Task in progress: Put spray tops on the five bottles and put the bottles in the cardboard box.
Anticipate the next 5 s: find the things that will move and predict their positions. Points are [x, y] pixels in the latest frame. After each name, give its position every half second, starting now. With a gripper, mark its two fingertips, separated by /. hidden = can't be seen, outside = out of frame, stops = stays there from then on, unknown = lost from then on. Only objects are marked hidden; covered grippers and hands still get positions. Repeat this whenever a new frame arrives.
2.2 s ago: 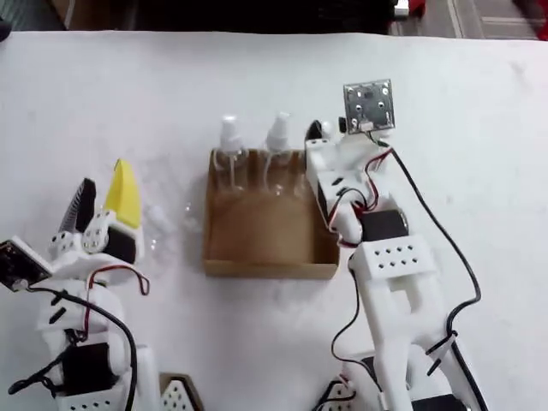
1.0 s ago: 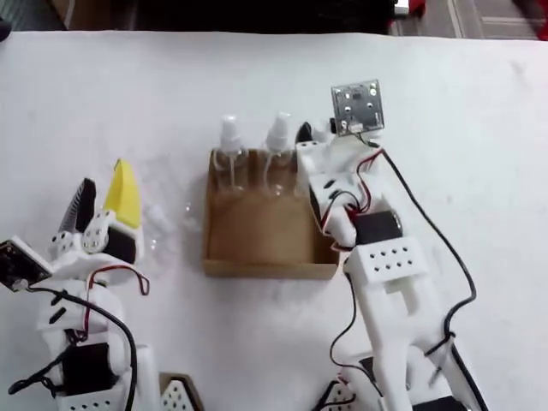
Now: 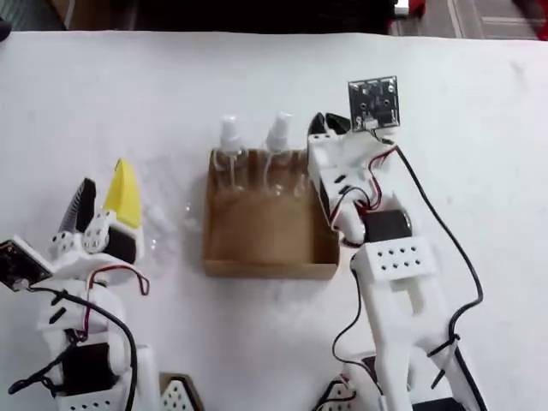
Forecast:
left gripper: [88, 179]/[121, 159] [89, 178]/[123, 159] [90, 178]/[123, 158] [90, 178]/[123, 158] [93, 179]/[128, 162] [93, 179]/[132, 164] [81, 183]/[128, 173] [66, 192]/[121, 193] [67, 197]/[118, 215] [94, 204]/[136, 248] [116, 210]/[152, 275]
right gripper: [319, 113]/[327, 114] [315, 119]/[323, 119] [319, 115]/[327, 116] [326, 114]/[334, 114] [349, 154]/[357, 155] [370, 184]/[377, 185] [375, 185]/[382, 186] [374, 185]/[382, 186] [373, 185]/[381, 185] [371, 185]/[378, 185] [367, 185]/[375, 185]

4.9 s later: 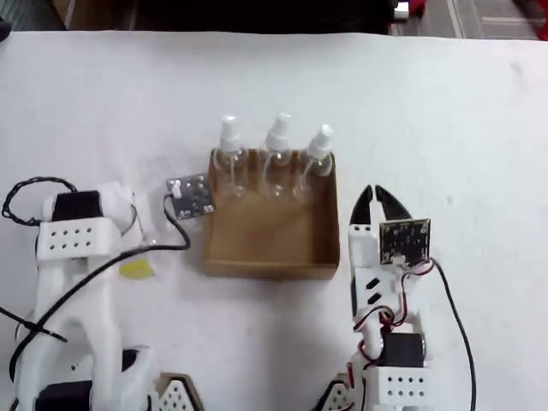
clear open bottle: [137, 233] [137, 233] [137, 233] [132, 235] [122, 240] stops
left gripper: [116, 210]/[151, 274] [123, 215]/[159, 278] [129, 220]/[164, 281] [124, 214]/[160, 273] [81, 214]/[119, 259] [68, 182]/[116, 204] [47, 221]/[82, 259] [53, 221]/[87, 260] [75, 161]/[122, 190] [67, 161]/[117, 193] [72, 173]/[109, 199]

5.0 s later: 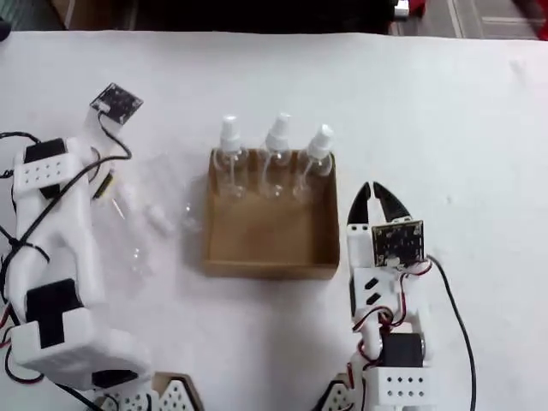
clear open bottle: [122, 242] [123, 247] [124, 252] [96, 267] hidden hidden hidden hidden hidden hidden hidden
left gripper: [72, 173]/[109, 199] [81, 185]/[113, 211] [89, 197]/[116, 223] [73, 227]/[93, 256] [36, 247]/[58, 275] outside outside [80, 186]/[125, 207] [60, 161]/[106, 190] [96, 151]/[142, 179] [132, 141]/[178, 167]

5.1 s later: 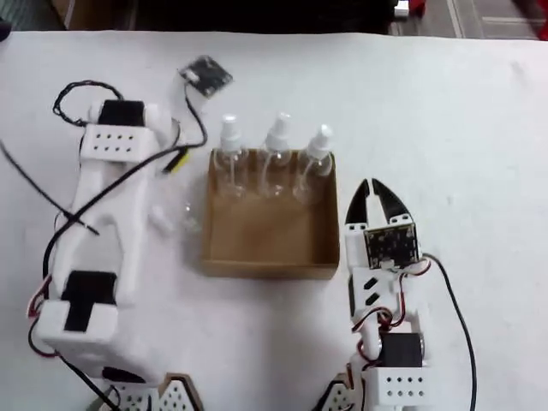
clear open bottle: [174, 192] [171, 197] [164, 197] [155, 194] [148, 192] [149, 192] [155, 189] [159, 182] [160, 180] [160, 183] [148, 178]
white spray top with tube: [156, 214] [150, 220] [139, 229] [126, 241] [115, 250] stops
left gripper: [139, 140]/[185, 164] [133, 150]/[173, 174] [132, 150]/[171, 176] [135, 144]/[175, 172] [139, 141]/[179, 173] [149, 151]/[181, 197] [165, 161]/[194, 211] [171, 163]/[198, 202] [171, 163]/[199, 198] [172, 168]/[198, 202] [170, 161]/[193, 194]

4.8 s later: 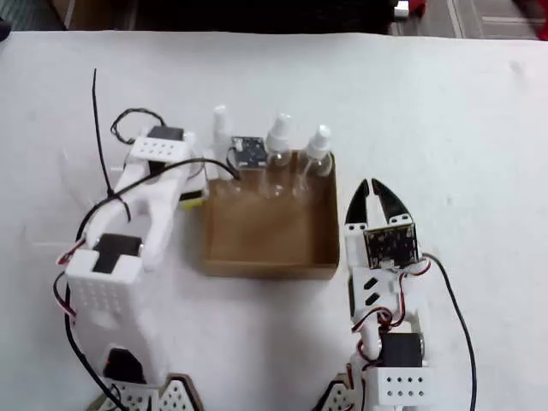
clear open bottle: [159, 185] [131, 168] [108, 154] hidden hidden hidden [218, 192] [218, 192] [218, 192] [218, 196] [220, 205]
left gripper: [173, 171]/[197, 205] [165, 147]/[188, 178] [162, 125]/[184, 150] [178, 114]/[203, 121] [188, 122]/[210, 125] [197, 134]/[216, 138] [205, 147]/[221, 151] [204, 153]/[218, 156] [200, 156]/[213, 158] [204, 158]/[217, 158] [215, 165]/[228, 166]
right gripper: [366, 178]/[373, 178] [366, 178]/[373, 178] [365, 178]/[373, 178] [364, 179]/[372, 178] [330, 193]/[338, 191] [288, 211]/[295, 207] [246, 229]/[253, 224] [253, 225]/[259, 221] [271, 217]/[278, 213] [340, 191]/[347, 190] [383, 180]/[390, 180]

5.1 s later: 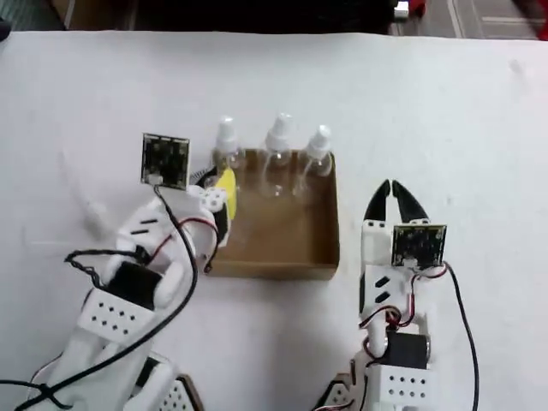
clear open bottle: [220, 206] [222, 222] [221, 230] stops
left gripper: [217, 166]/[230, 168] [223, 179]/[241, 181] [226, 180]/[254, 186] [208, 171]/[256, 182] [171, 160]/[233, 171] [71, 150]/[130, 153] [60, 187]/[119, 189] [80, 202]/[136, 203] [97, 217]/[150, 218] [102, 230]/[151, 235] [107, 244]/[151, 252]
right gripper: [387, 180]/[394, 180] [386, 177]/[393, 177] [384, 176]/[391, 176] [384, 176]/[391, 176] [384, 176]/[391, 176] [382, 176]/[390, 176] [377, 176]/[384, 176] [377, 176]/[384, 176] [376, 176]/[384, 176] [374, 176]/[382, 176] [372, 176]/[379, 176]

